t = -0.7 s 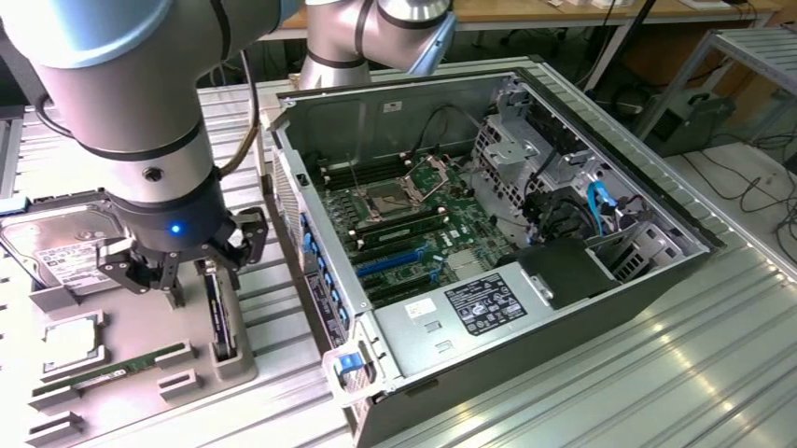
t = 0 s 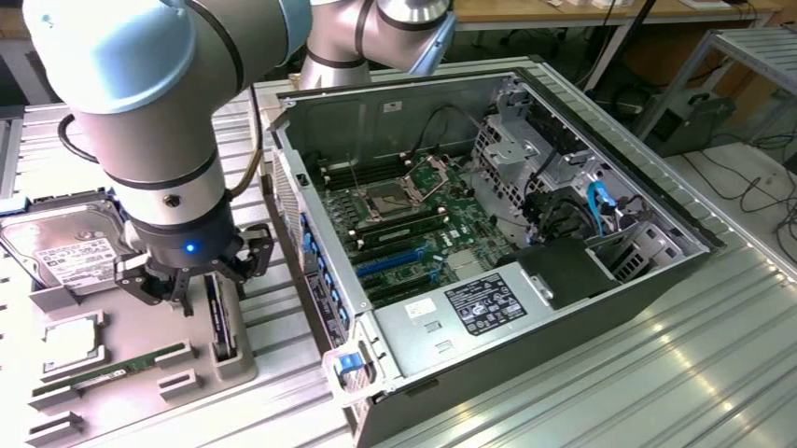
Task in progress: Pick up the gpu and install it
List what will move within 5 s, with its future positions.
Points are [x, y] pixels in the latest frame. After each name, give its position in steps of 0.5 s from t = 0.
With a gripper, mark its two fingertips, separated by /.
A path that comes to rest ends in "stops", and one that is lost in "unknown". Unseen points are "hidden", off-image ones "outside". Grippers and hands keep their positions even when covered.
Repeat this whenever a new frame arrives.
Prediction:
slim graphics card: [219, 312] [219, 312] [219, 312] [219, 312] [219, 312] [218, 312] [218, 312] [218, 312] [217, 311] [213, 303] [208, 292]
gripper: [239, 295]/[192, 309] [239, 297]/[192, 310] [239, 297]/[192, 311] [233, 301]/[200, 311] [230, 303]/[204, 310] [226, 304]/[208, 309] [225, 304]/[208, 309] [225, 304]/[209, 309] [225, 303]/[208, 308] [221, 293]/[204, 298] [218, 281]/[200, 287]

